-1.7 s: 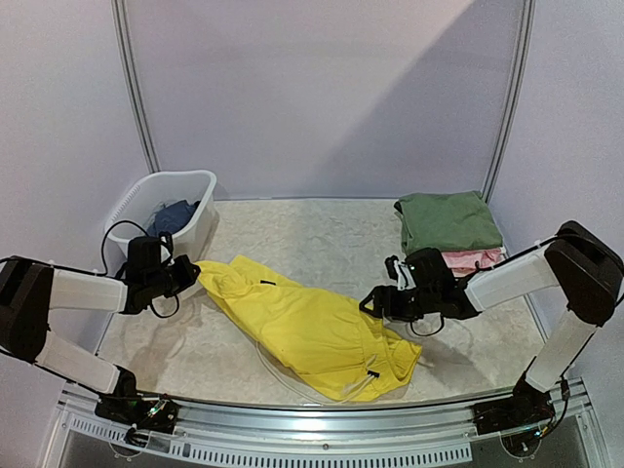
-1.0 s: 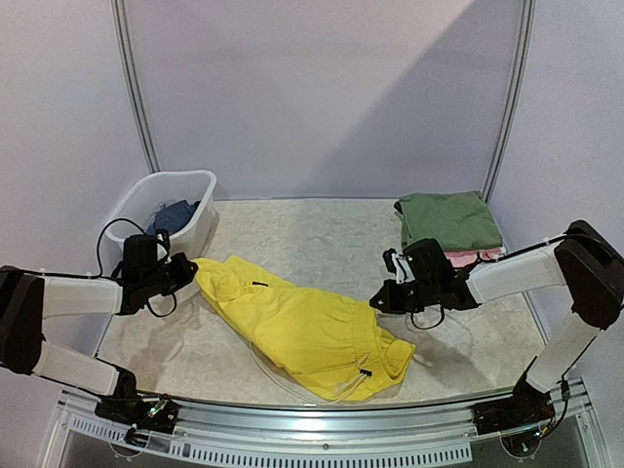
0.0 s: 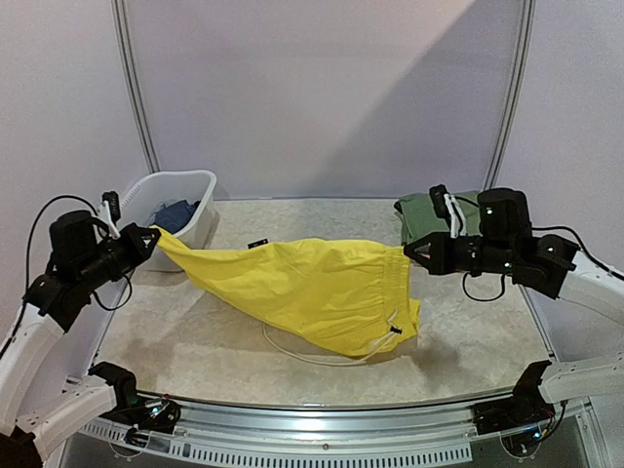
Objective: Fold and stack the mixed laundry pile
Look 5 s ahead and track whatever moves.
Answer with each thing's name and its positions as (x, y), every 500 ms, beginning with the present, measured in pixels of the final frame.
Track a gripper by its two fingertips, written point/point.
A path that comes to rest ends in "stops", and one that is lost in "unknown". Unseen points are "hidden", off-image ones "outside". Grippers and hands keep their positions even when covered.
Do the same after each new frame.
yellow drawstring shorts: (310, 286) (289, 245) (291, 254) (306, 294) (321, 321) (322, 306) stops
robot's left gripper: (159, 233)/(159, 233) (95, 179)/(95, 179) (34, 83)/(34, 83) (192, 172)/(192, 172) (235, 223)/(235, 223) (240, 201)/(240, 201) (228, 189)/(261, 189) (232, 233)/(260, 242) (226, 300)/(246, 311) (239, 340)/(255, 352) (260, 354)/(277, 369)
robot's right gripper: (405, 250)/(405, 250) (439, 188)/(439, 188) (491, 107)/(490, 107) (428, 201)/(429, 201) (410, 237)/(411, 237) (412, 222)/(413, 222) (396, 191)/(419, 199) (383, 217)/(409, 221) (387, 270)/(414, 269) (397, 294)/(423, 295) (397, 298)/(422, 300)

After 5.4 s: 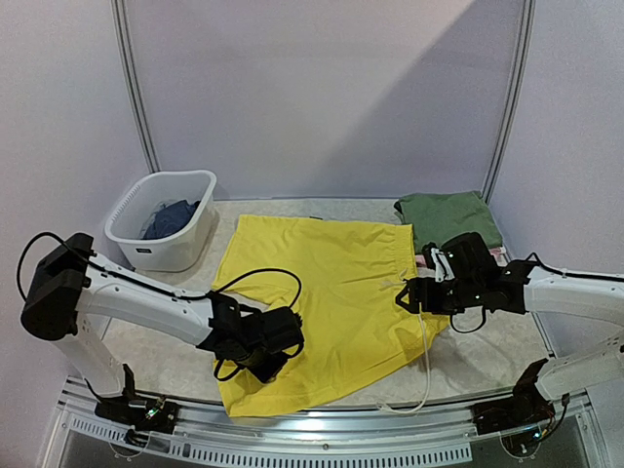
yellow drawstring shorts: (323, 306) (323, 306) (320, 306) (308, 304) (307, 304) (306, 304) (306, 304) (306, 304) (306, 304) (300, 306) (300, 306)
robot's left gripper: (264, 356)/(276, 367) (263, 344)/(263, 344) (233, 311)/(233, 311) (208, 299)/(208, 299) (188, 295)/(211, 303) (205, 337)/(223, 343) (200, 371)/(219, 379) (203, 384)/(218, 388) (223, 385)/(223, 385) (197, 381)/(197, 381) (202, 384)/(202, 384)
robot's right gripper: (396, 300)/(422, 302) (393, 304)/(419, 306) (391, 306)/(417, 308) (387, 311)/(413, 312) (385, 311)/(411, 312) (391, 313)/(417, 314) (400, 321)/(425, 323) (403, 326)/(428, 328) (405, 327)/(430, 329) (412, 325)/(438, 328) (429, 324)/(455, 331)

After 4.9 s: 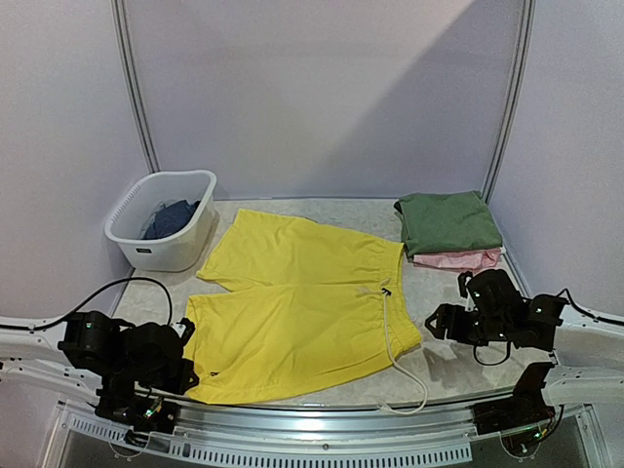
yellow drawstring shorts: (299, 306) (300, 306) (300, 306) (302, 307) (313, 309) (318, 299) (310, 283) (304, 275) (304, 269) (305, 263) (309, 262)
robot's left gripper: (197, 384)/(197, 384) (209, 378)/(209, 378) (207, 377)/(207, 377) (204, 374)/(204, 374) (220, 373)/(220, 373) (219, 327)/(219, 327) (206, 251)/(206, 251) (218, 216)/(218, 216) (237, 203)/(237, 203) (245, 204)/(245, 204) (236, 205)/(262, 205)
robot's right gripper: (426, 323)/(453, 329) (415, 336)/(437, 343) (400, 340)/(417, 346) (411, 340)/(413, 341) (438, 341)/(440, 341) (449, 311)/(450, 311) (438, 279)/(440, 280) (430, 257)/(432, 258) (424, 248)/(426, 248) (413, 244)/(417, 246) (394, 234)/(421, 244)

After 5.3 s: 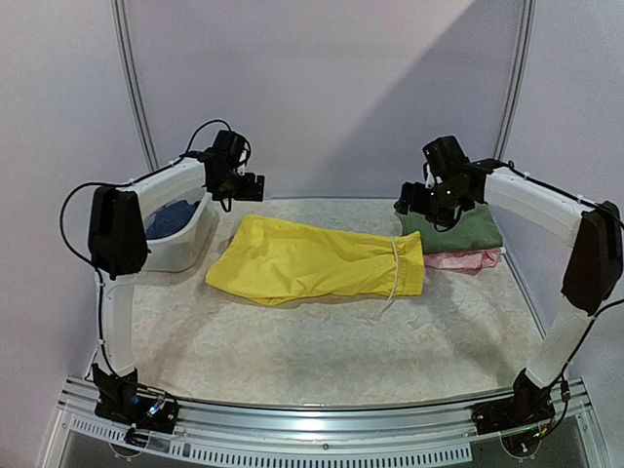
robot's left gripper: (232, 195)/(262, 195) (264, 244)/(285, 248) (269, 262)/(288, 267) (259, 264)/(277, 269) (239, 268)/(254, 271) (234, 281)/(247, 283) (232, 285)/(244, 287) (228, 284)/(241, 286) (222, 278)/(235, 280) (234, 264)/(251, 267) (198, 273)/(234, 276)
robot's right gripper: (398, 209)/(430, 218) (375, 244)/(388, 247) (368, 236)/(380, 239) (368, 242)/(378, 245) (365, 256)/(378, 258) (371, 278)/(390, 282) (369, 237)/(392, 241) (357, 246)/(370, 249) (365, 242)/(374, 245) (360, 234)/(373, 241) (372, 224)/(398, 233)

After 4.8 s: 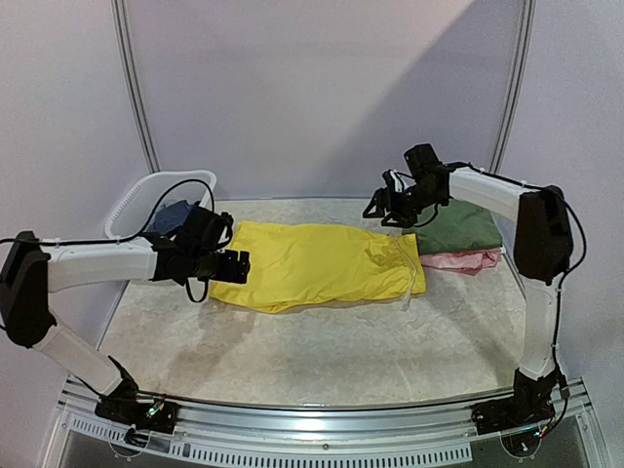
yellow drawstring shorts: (315, 265) (315, 265) (315, 265) (315, 265) (311, 263) (308, 262) (310, 274) (314, 288) (318, 300) stops
robot's left gripper: (216, 264)/(249, 268) (189, 291)/(222, 293) (196, 295)/(218, 291) (205, 297)/(221, 291) (213, 294)/(219, 291) (216, 293)/(216, 293) (209, 291)/(209, 291) (195, 301)/(195, 301) (189, 297)/(205, 292) (318, 281)/(342, 305) (398, 305)/(408, 339)
robot's right gripper: (363, 216)/(382, 224) (393, 264)/(421, 275) (406, 289)/(432, 303) (409, 288)/(430, 305) (408, 278)/(418, 291) (410, 282)/(414, 287) (416, 290)/(417, 291) (434, 317)/(435, 318) (439, 302)/(457, 322) (456, 284)/(479, 306) (467, 281)/(492, 303)

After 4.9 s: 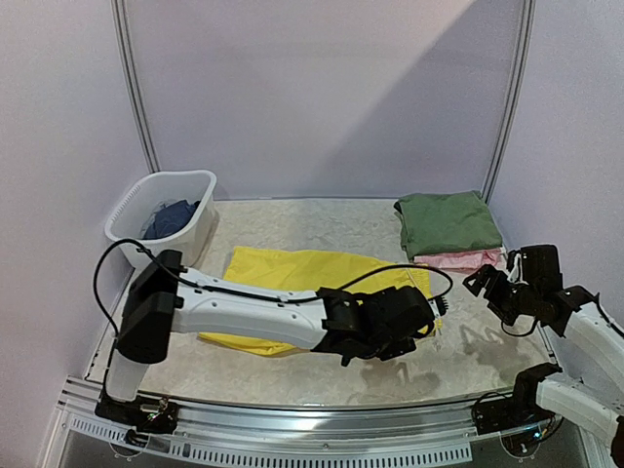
yellow drawstring shorts: (318, 300) (318, 300) (318, 300) (313, 299) (313, 300) (313, 300) (314, 301) (316, 302) (327, 304) (349, 306) (360, 305)
robot's left gripper: (392, 301)/(404, 335) (423, 315)/(426, 345) (420, 323)/(420, 328) (411, 328)/(411, 328) (409, 325)/(409, 325) (407, 327)/(407, 327) (410, 324)/(410, 324) (403, 331)/(408, 340) (376, 317)/(393, 339) (345, 301)/(353, 308) (363, 277)/(370, 282)
robot's right gripper: (465, 281)/(489, 303) (475, 281)/(500, 303) (474, 281)/(498, 302) (453, 279)/(474, 301) (432, 288)/(446, 314) (414, 295)/(424, 320) (409, 298)/(415, 315) (412, 306)/(413, 310) (422, 299)/(424, 301) (448, 286)/(451, 287) (449, 272)/(452, 274)

